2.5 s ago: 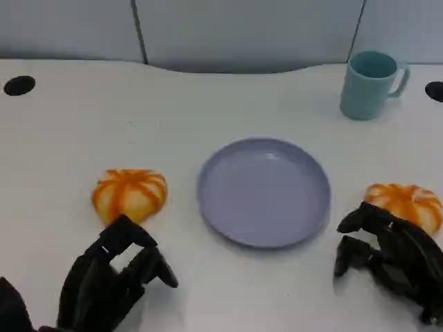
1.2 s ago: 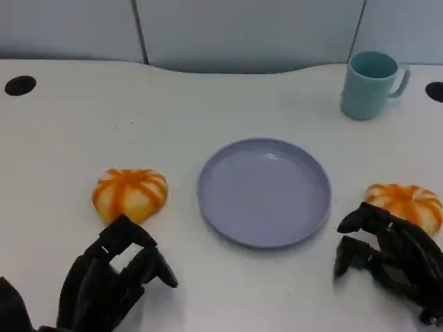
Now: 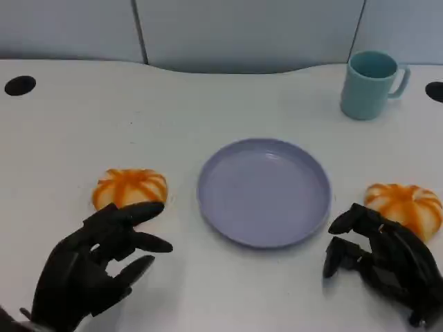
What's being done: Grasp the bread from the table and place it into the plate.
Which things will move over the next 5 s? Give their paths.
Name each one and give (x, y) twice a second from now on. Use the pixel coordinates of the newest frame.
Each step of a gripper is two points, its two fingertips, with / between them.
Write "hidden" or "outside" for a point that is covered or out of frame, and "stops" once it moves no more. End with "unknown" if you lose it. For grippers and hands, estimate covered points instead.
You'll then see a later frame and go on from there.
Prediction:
orange striped bread: (129, 196) (129, 196) (129, 196) (129, 196) (129, 196) (129, 196) (129, 194) (131, 191) (132, 191) (141, 180) (171, 147)
left black gripper: (154, 258)/(163, 206) (138, 255)/(157, 172) (131, 243)/(156, 149) (117, 233)/(146, 147) (113, 224)/(136, 153) (115, 218)/(136, 162) (117, 214)/(139, 167) (121, 214)/(142, 170) (128, 219)/(142, 174) (144, 209)/(148, 163) (174, 179)/(177, 131)
right black gripper: (334, 239)/(329, 231) (334, 242)/(329, 233) (333, 243)/(327, 234) (332, 244)/(327, 235) (331, 245)/(325, 237) (329, 246)/(324, 238) (329, 246)/(324, 238) stops

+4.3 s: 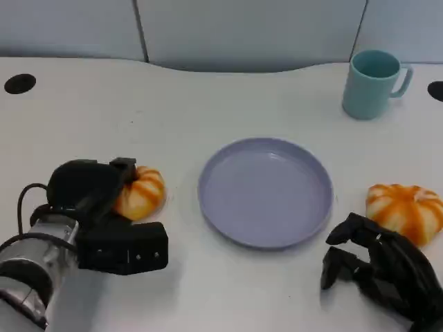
orange striped bread: (129, 193) (159, 160) (191, 134) (225, 137) (244, 149) (258, 161) (260, 162) (264, 160) (268, 161) (270, 163) (272, 165)
left black gripper: (132, 221)/(136, 176) (162, 191)/(165, 144) (192, 167)/(196, 118) (219, 168)/(233, 119) (229, 177)/(253, 131) (241, 186)/(268, 144) (243, 187)/(271, 146) (245, 188)/(275, 147) (243, 189)/(276, 144) (239, 190)/(275, 140) (236, 189)/(272, 142)
right black gripper: (331, 249)/(327, 242) (330, 249)/(326, 241) (330, 248)/(325, 241) (326, 248)/(320, 242) (319, 248)/(313, 242) (310, 248)/(303, 241) (308, 248)/(301, 242) (309, 251)/(302, 244) stops

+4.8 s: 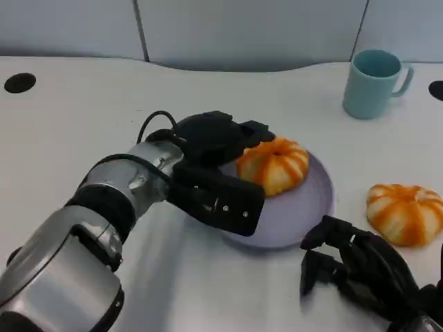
left black gripper: (237, 190)/(275, 138) (235, 188)/(267, 148) (232, 185)/(259, 158) (231, 185)/(256, 163) (230, 185)/(253, 169) (228, 183)/(249, 168) (219, 176)/(239, 143) (202, 167)/(223, 123) (159, 158)/(181, 131) (135, 173)/(145, 160) (127, 211)/(119, 198)

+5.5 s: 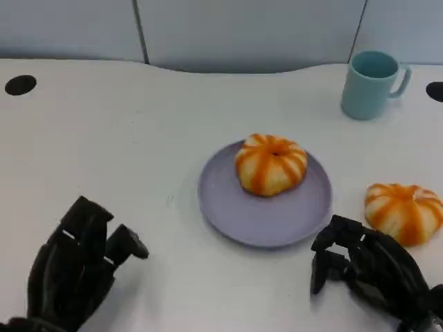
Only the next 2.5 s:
left black gripper: (124, 227)/(113, 217) (127, 236)/(117, 227) (130, 245)/(122, 236) (131, 251)/(127, 243) (129, 252)/(132, 246) (128, 251)/(132, 245)
right black gripper: (318, 252)/(312, 249) (322, 250)/(315, 246) (325, 248)/(318, 243) (327, 246)/(320, 241) stops

